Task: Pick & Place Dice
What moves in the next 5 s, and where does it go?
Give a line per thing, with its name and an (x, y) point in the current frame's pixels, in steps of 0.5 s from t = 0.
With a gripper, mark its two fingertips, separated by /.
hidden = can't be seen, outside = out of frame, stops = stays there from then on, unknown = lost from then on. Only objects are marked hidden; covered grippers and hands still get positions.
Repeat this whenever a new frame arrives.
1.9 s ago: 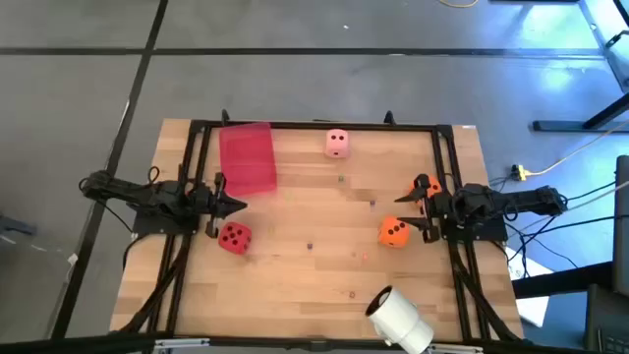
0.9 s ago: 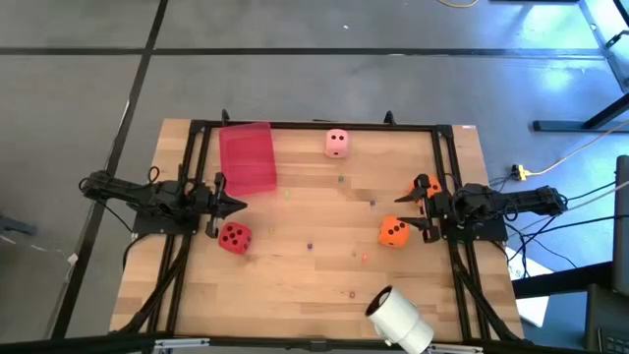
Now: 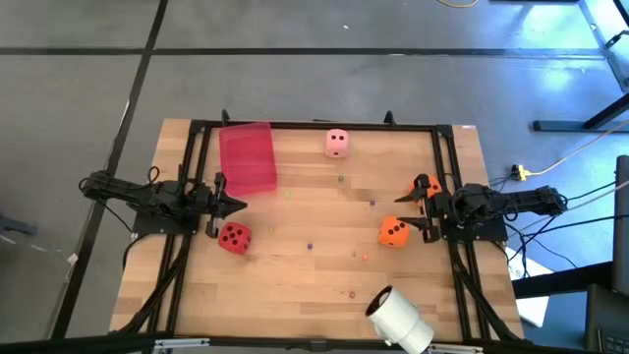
robot's left gripper: (249, 207)/(249, 208) (249, 207)/(249, 208) (248, 209)/(248, 209) (247, 200)/(247, 201) (243, 192)/(241, 204) (247, 180)/(249, 203) (249, 176)/(252, 200) (252, 182)/(252, 208) (260, 196)/(258, 220) (254, 216)/(247, 239) (248, 226)/(241, 248)

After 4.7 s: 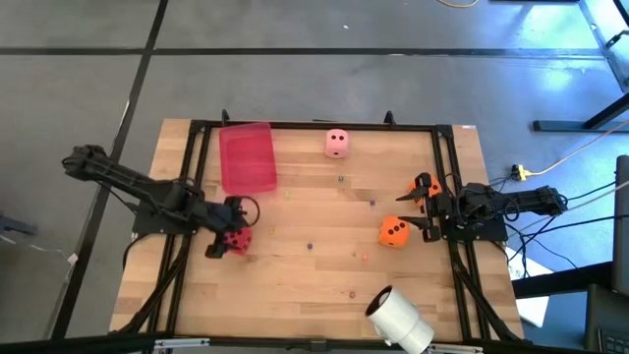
robot's left gripper: (248, 227)/(240, 249) (246, 228)/(239, 250) (244, 228)/(237, 250) (238, 225)/(233, 247) (241, 226)/(235, 248) (239, 223)/(237, 246) (241, 227)/(240, 249) (237, 220)/(238, 243) stops

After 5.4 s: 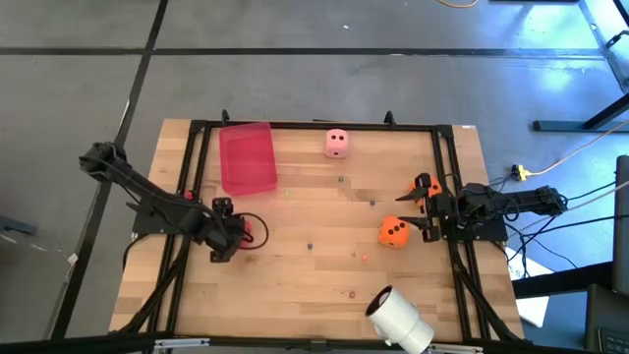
red foam die: (237, 234) (236, 233) (236, 232) (236, 232) (236, 233) (236, 233) (238, 235) (245, 223) (257, 191) (252, 167) (254, 160)
robot's left gripper: (236, 218)/(235, 244) (234, 218)/(235, 243) (233, 213)/(235, 238) (233, 215)/(235, 239) (234, 216)/(236, 241) (232, 218)/(234, 242) (237, 220)/(239, 244) (243, 221)/(242, 246) (250, 179)/(258, 205) (241, 154)/(254, 176) (245, 145)/(254, 169)
robot's right gripper: (398, 218)/(396, 201) (398, 218)/(396, 201) (398, 218)/(396, 201) (398, 218)/(396, 201) (398, 218)/(396, 201) (398, 218)/(396, 201) (398, 218)/(396, 201) (398, 218)/(396, 201) (399, 216)/(397, 199) (401, 183)/(407, 168) (405, 173)/(406, 170)

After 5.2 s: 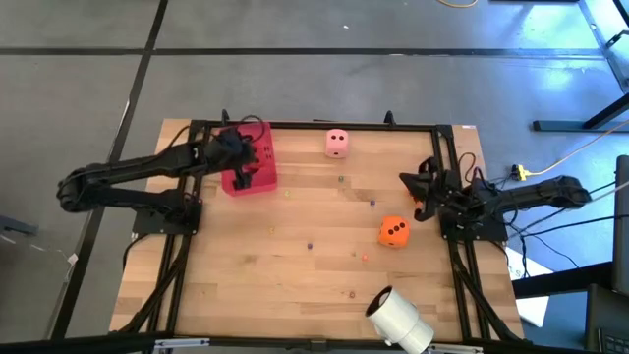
red foam die: (255, 157) (252, 151) (254, 154) (257, 158) (257, 160) (257, 165) (258, 173) (258, 173) (257, 173) (256, 171) (253, 167)
robot's left gripper: (250, 140)/(257, 164) (240, 132)/(250, 155) (244, 136)/(252, 159) (251, 145)/(257, 169) (247, 140)/(255, 163) (255, 143)/(261, 167) (246, 137)/(254, 161) (251, 147)/(258, 171) (251, 152)/(259, 175) (241, 141)/(251, 162) (247, 139)/(258, 160)
robot's right gripper: (399, 175)/(399, 174) (348, 175)/(348, 175) (284, 165)/(284, 165) (259, 158)/(259, 158) (259, 156)/(259, 156) (254, 160)/(254, 160) (260, 158)/(260, 158) (293, 147)/(293, 147) (354, 149)/(354, 149) (367, 154)/(367, 154) (363, 155)/(363, 155)

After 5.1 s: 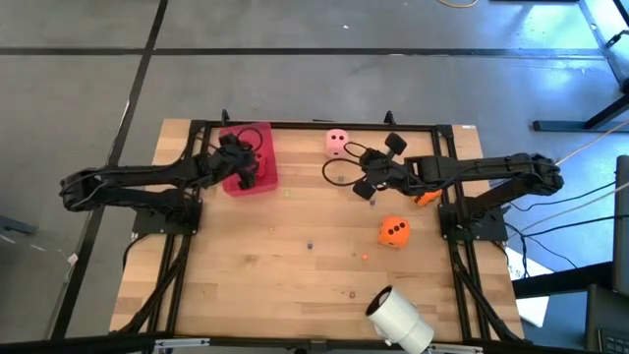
red foam die: (253, 166) (253, 164) (251, 159) (246, 147) (242, 139) (240, 137) (236, 133) stops
robot's left gripper: (249, 142)/(258, 163) (246, 152)/(252, 174) (251, 142)/(259, 164) (250, 131)/(259, 151) (243, 122)/(254, 142) (240, 123)/(250, 143) (228, 116)/(241, 134) (238, 118)/(254, 136) (275, 148)/(282, 173) (286, 172)/(284, 198) (288, 161)/(290, 187)
robot's right gripper: (362, 157)/(362, 157) (362, 158)/(362, 158) (361, 158)/(362, 157) (361, 159)/(361, 159) (360, 161)/(360, 161) (359, 163)/(359, 162) (359, 163)/(359, 162) (354, 172)/(357, 167) (348, 183)/(355, 165) (363, 184)/(374, 163) (382, 184)/(394, 164)

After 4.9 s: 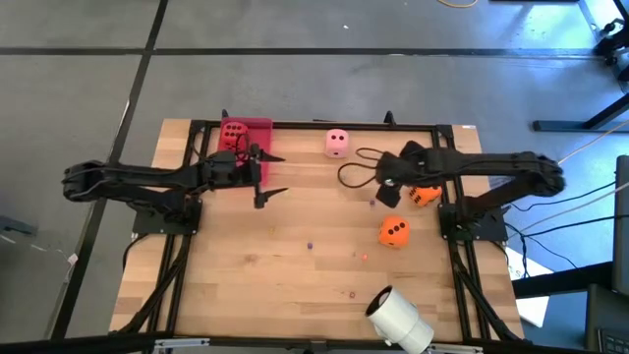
light pink foam die: (337, 144) (337, 144) (337, 144) (337, 144) (337, 144) (336, 143) (330, 141) (305, 140) (276, 142) (260, 140) (258, 133)
robot's left gripper: (286, 162)/(288, 189) (307, 148)/(312, 172) (341, 137)/(343, 159) (338, 130)/(340, 149) (337, 132)/(339, 151) (334, 133)/(336, 152) (327, 136)/(328, 155) (318, 132)/(319, 152) (270, 131)/(273, 153) (258, 130)/(261, 153) (254, 122)/(259, 144)
robot's right gripper: (383, 184)/(396, 163) (387, 190)/(400, 172) (382, 193)/(394, 176) (382, 193)/(395, 177) (382, 193)/(395, 177) (381, 194)/(394, 178) (381, 194)/(394, 178) (381, 194)/(394, 178) (375, 201)/(386, 184) (350, 191)/(360, 173) (338, 179)/(341, 175)

